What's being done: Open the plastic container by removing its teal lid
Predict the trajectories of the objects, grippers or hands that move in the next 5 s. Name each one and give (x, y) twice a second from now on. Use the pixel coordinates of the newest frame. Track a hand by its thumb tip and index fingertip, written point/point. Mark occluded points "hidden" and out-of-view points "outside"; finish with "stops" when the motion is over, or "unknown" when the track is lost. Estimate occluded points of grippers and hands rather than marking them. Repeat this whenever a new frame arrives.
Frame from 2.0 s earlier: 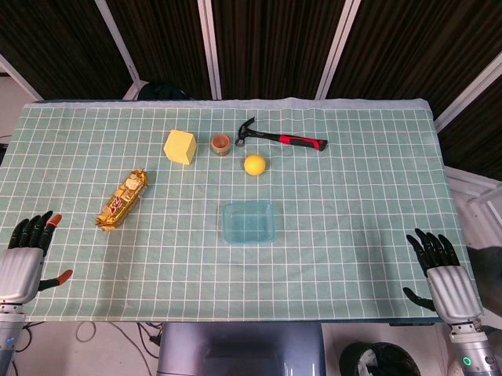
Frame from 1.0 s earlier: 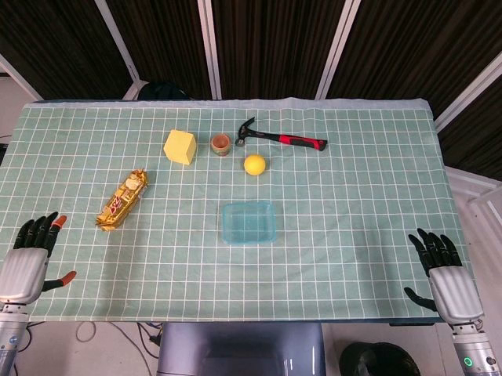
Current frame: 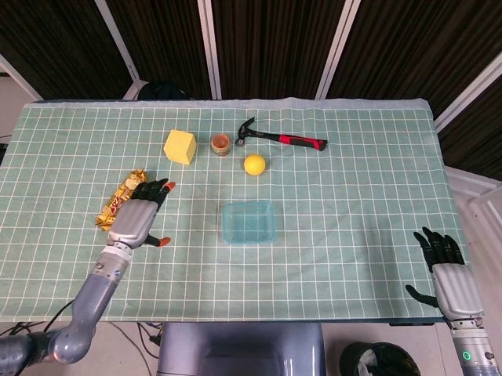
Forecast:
teal plastic lid: (249, 222) (249, 222) (250, 222) (253, 221) (253, 222) (264, 233) (268, 240) stops
clear plastic container: (249, 225) (249, 225) (250, 224) (253, 224) (253, 225) (264, 234) (268, 241) stops
left robot hand: (169, 240)/(174, 183) (220, 249)/(229, 197) (240, 247)/(248, 197) (251, 245)/(256, 197) (251, 245)/(263, 198) (255, 254)/(278, 211) (256, 260)/(283, 218) (257, 262)/(283, 219) stops
right robot hand: (406, 286)/(414, 233) (408, 285)/(418, 232) (408, 285)/(419, 231) (407, 286)/(418, 232) (409, 286)/(418, 233) (376, 280)/(379, 227) (311, 273)/(305, 222) (290, 273)/(287, 221) (278, 277)/(278, 224) (274, 274)/(277, 222) (274, 272)/(279, 220)

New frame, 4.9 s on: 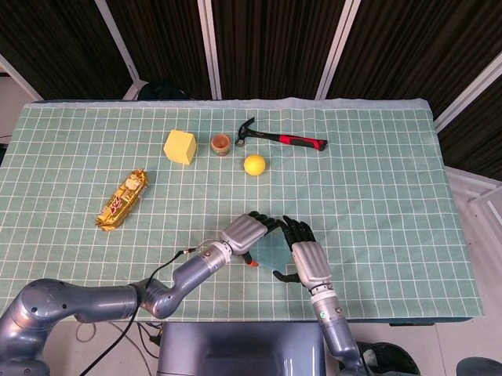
right robot hand: (274, 272)/(278, 220) (275, 272)/(280, 220) (278, 272)/(283, 219) (277, 270)/(283, 217) (275, 268)/(283, 214) (274, 265)/(283, 211) (272, 262)/(283, 207) (275, 261)/(285, 208) (274, 261)/(285, 207) (281, 256)/(289, 209) (284, 246)/(284, 236)

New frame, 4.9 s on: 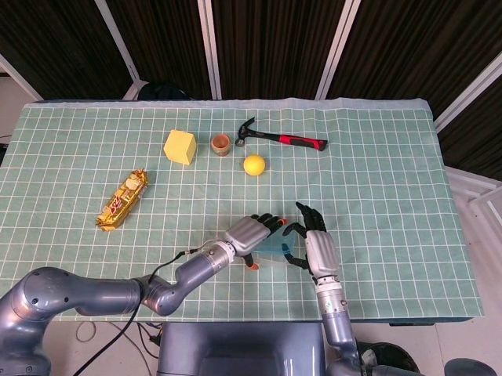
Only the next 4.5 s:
teal plastic lid: (271, 238) (272, 234) (272, 232) (271, 230) (268, 230) (276, 217) (305, 192) (330, 205) (336, 221) (336, 221)
clear plastic container: (268, 246) (267, 244) (264, 243) (262, 242) (264, 245) (265, 253) stops
left robot hand: (257, 268)/(285, 220) (255, 264)/(284, 219) (251, 255)/(279, 209) (249, 248)/(275, 201) (245, 244)/(271, 195) (233, 238)/(259, 187) (221, 233)/(244, 180) (201, 238)/(221, 184) (160, 252)/(170, 195) (129, 262)/(131, 203)
right robot hand: (283, 245)/(284, 234) (287, 248)/(286, 241) (285, 246)/(285, 240) (284, 244)/(284, 238) (281, 245)/(281, 239) (286, 226)/(286, 220) (312, 198)/(312, 193) (356, 207)/(363, 178) (388, 242)/(397, 193) (402, 263)/(409, 210)

